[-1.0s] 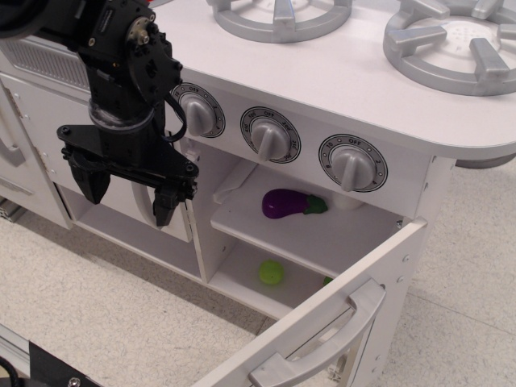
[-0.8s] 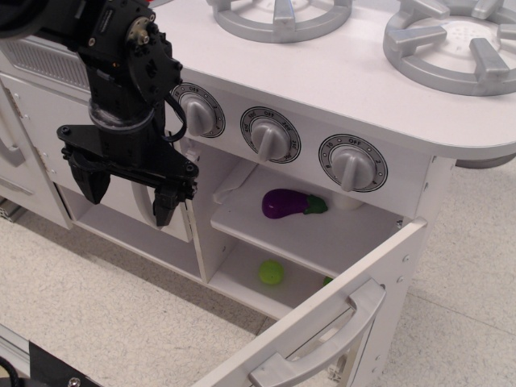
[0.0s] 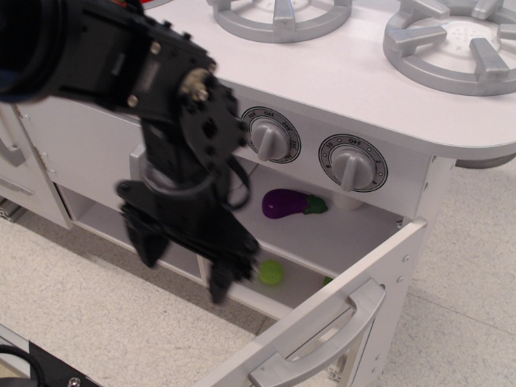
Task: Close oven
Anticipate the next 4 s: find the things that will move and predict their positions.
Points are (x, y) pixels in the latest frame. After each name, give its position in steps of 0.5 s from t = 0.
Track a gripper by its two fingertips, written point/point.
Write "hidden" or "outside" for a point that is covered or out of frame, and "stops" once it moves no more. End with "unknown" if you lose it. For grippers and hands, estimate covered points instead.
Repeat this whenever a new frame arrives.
white oven door with window and gray handle: (313, 374) (313, 374) (309, 372) (287, 347) (282, 340) (280, 334) (276, 317) (275, 288) (285, 260)
black robot gripper: (150, 266)/(217, 302) (184, 335)/(244, 373) (201, 334)/(256, 382) (176, 275)/(236, 314) (163, 307)/(230, 343) (157, 344)/(229, 376) (165, 309)/(231, 332) (179, 265)/(241, 282) (196, 231)/(256, 243)

